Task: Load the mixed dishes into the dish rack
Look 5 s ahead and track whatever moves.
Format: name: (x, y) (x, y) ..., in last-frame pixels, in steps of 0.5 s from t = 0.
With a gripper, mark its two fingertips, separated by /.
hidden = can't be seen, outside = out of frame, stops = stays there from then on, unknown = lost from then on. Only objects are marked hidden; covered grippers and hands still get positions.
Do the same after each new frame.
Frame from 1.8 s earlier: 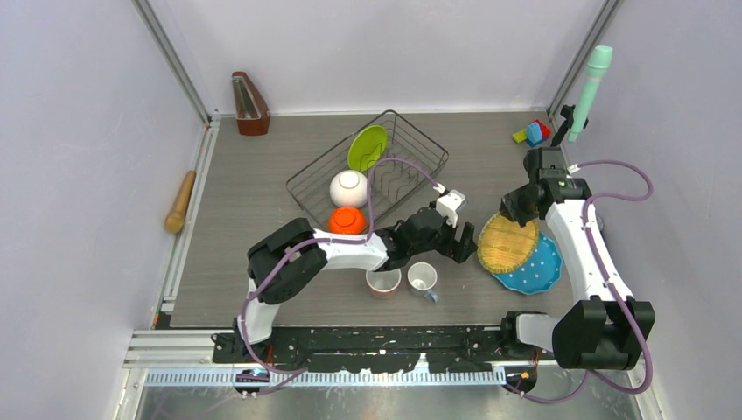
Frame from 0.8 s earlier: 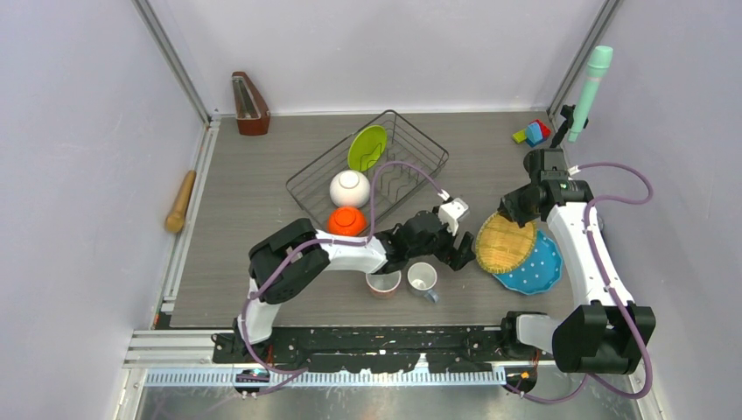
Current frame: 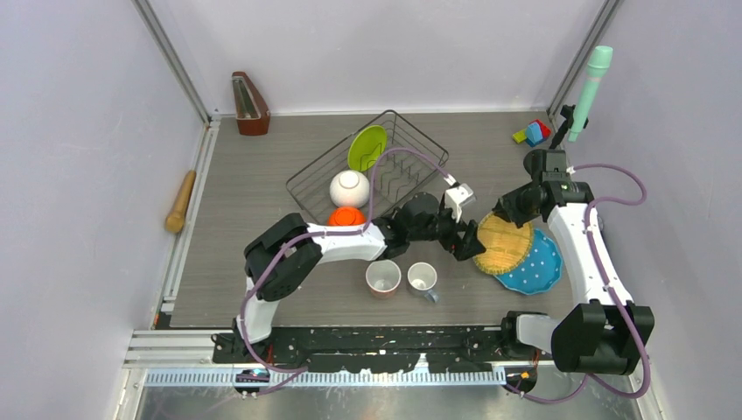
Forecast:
yellow woven plate: (503, 242) (501, 246) (493, 237) (442, 164) hidden hidden (373, 143) (372, 145) (376, 152) stops
robot's left gripper: (470, 230)/(486, 250) (480, 235)/(483, 237) (474, 228)/(476, 229) (432, 154)/(433, 155) (374, 126)/(375, 127) (364, 121)/(365, 123) (362, 136)/(364, 137) (361, 139)/(364, 142) (358, 131)/(379, 145) (351, 122)/(378, 134) (361, 154)/(386, 162)
robot's right gripper: (495, 212)/(496, 212) (493, 215)/(493, 215) (510, 182)/(524, 208) (534, 173)/(549, 200) (523, 174)/(539, 199) (522, 172)/(536, 197) (520, 174)/(535, 199) (516, 181)/(535, 212) (510, 211)/(533, 239) (502, 221)/(518, 240) (507, 230)/(515, 238)

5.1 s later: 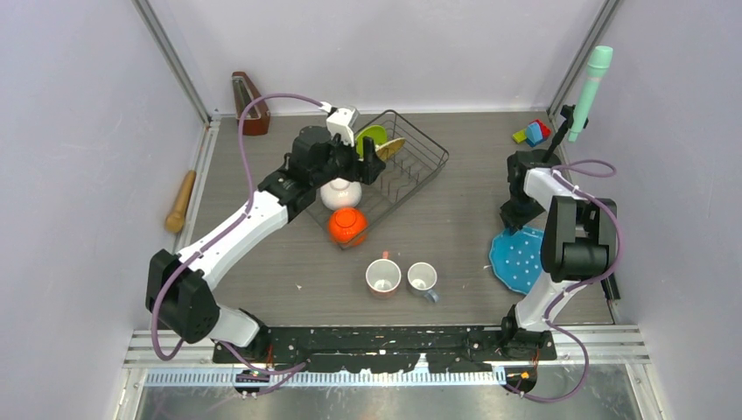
blue polka-dot plate: (527, 259) (538, 255) (518, 244) (508, 240) (498, 235) (494, 234) (470, 219) (447, 167) (422, 138) hidden hidden
robot's left gripper: (360, 156)/(385, 164) (384, 168)/(405, 177) (443, 202)/(465, 222) (459, 209)/(476, 233) (464, 223)/(478, 244) (469, 225)/(473, 230) (446, 207)/(451, 213) (422, 160)/(427, 166) (394, 136)/(399, 142) (371, 135)/(376, 140) (364, 142)/(370, 146)
robot's right gripper: (511, 231)/(513, 233) (516, 226)/(517, 227) (508, 209)/(508, 210) (501, 206)/(501, 207) (495, 201)/(495, 202) (499, 186)/(497, 213) (536, 162)/(543, 195) (537, 170)/(546, 203) (533, 174)/(542, 206) (528, 173)/(537, 204) (525, 173)/(533, 204)

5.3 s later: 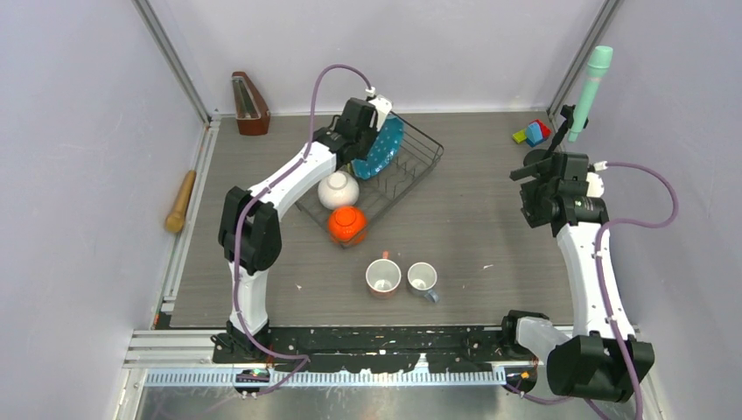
blue-grey mug: (422, 280) (422, 280) (422, 280) (423, 264) (425, 229) (427, 195) (422, 176) (423, 162) (422, 147) (407, 134) (395, 127)
robot's left gripper: (357, 143)/(364, 147) (348, 132)/(371, 143) (355, 127)/(383, 136) (336, 160)/(368, 160) (332, 167)/(359, 158) (360, 168)/(378, 156) (372, 174)/(392, 172) (377, 180)/(401, 194) (379, 170)/(405, 184) (400, 159)/(406, 152) (398, 153)/(402, 149)
robot's right gripper: (512, 177)/(523, 208) (451, 202)/(475, 220) (424, 251)/(448, 257) (427, 272)/(441, 274) (436, 258)/(437, 258) (442, 196)/(443, 197) (430, 183)/(430, 183) (433, 168)/(433, 168) (430, 161)/(430, 162) (411, 126)/(411, 126) (405, 136)/(405, 136)

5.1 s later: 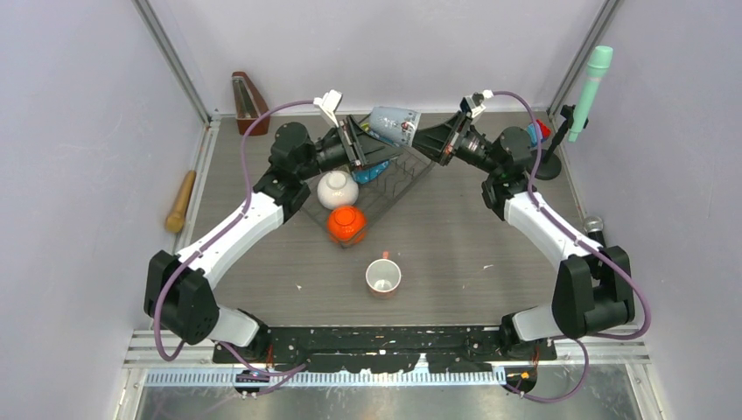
blue-grey mug: (393, 126) (388, 145) (379, 173) (378, 182) (380, 179) (391, 168) (409, 151) (416, 152) (422, 156) stops
robot's left gripper: (398, 152)/(401, 149) (395, 164)/(396, 163) (361, 205)/(364, 207) (363, 188)/(366, 190) (366, 191)/(369, 193) (372, 184)/(375, 186) (398, 158)/(401, 160) (405, 160)/(408, 162) (407, 164)/(411, 166) (404, 154)/(419, 163) (398, 158)/(413, 167)
robot's right gripper: (405, 137)/(405, 137) (409, 147)/(413, 158) (414, 174)/(433, 176) (411, 179)/(432, 177) (415, 186)/(437, 185) (427, 180)/(450, 183) (440, 175)/(463, 180) (442, 177)/(466, 182) (443, 177)/(466, 183) (442, 181)/(468, 188) (438, 206)/(461, 213)

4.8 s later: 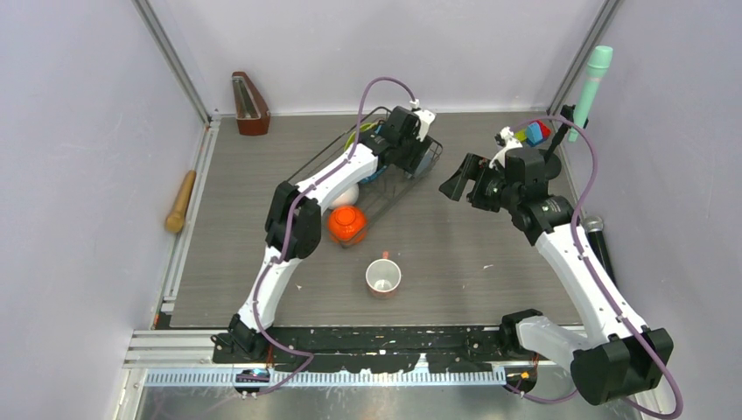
pink mug: (383, 277) (383, 277) (383, 277) (392, 264) (404, 248) (420, 226) (423, 221) (419, 218) (407, 209) (395, 200) (392, 167)
robot's left gripper: (402, 156)/(417, 165) (394, 146)/(410, 155) (360, 166)/(378, 174) (337, 184)/(357, 192) (319, 199)/(348, 207) (362, 220)/(388, 231) (378, 216)/(405, 226) (401, 215)/(415, 220) (407, 225)/(409, 225) (382, 209)/(384, 208) (379, 171)/(379, 171)
robot's right gripper: (442, 187)/(468, 195) (418, 227)/(440, 231) (387, 265)/(408, 263) (396, 274)/(404, 272) (413, 253)/(416, 253) (435, 227)/(438, 227) (437, 225)/(440, 225) (434, 223)/(437, 224) (424, 215)/(459, 221) (431, 200)/(455, 215) (405, 178)/(411, 189)

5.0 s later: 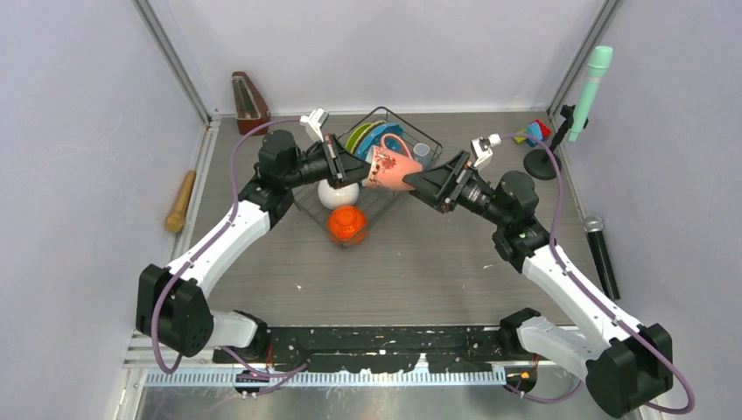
pink mug: (392, 167) (396, 166) (398, 167) (393, 168) (392, 169) (385, 181) (379, 188) (377, 193) stops
robot's left gripper: (379, 171)/(380, 171) (386, 170)/(386, 169) (387, 171)/(387, 171) (383, 171)/(384, 168) (327, 177)/(339, 164) (282, 198)/(309, 181) (278, 200)/(306, 183) (279, 203)/(307, 185) (281, 204)/(308, 187) (279, 203)/(308, 189) (267, 200)/(300, 189)
robot's right gripper: (405, 178)/(410, 189) (405, 162)/(403, 176) (402, 162)/(401, 177) (399, 165)/(401, 177) (395, 163)/(410, 176) (378, 171)/(405, 181) (371, 174)/(395, 186) (370, 183)/(392, 196) (367, 181)/(391, 196) (372, 166)/(404, 180) (436, 157)/(473, 167)

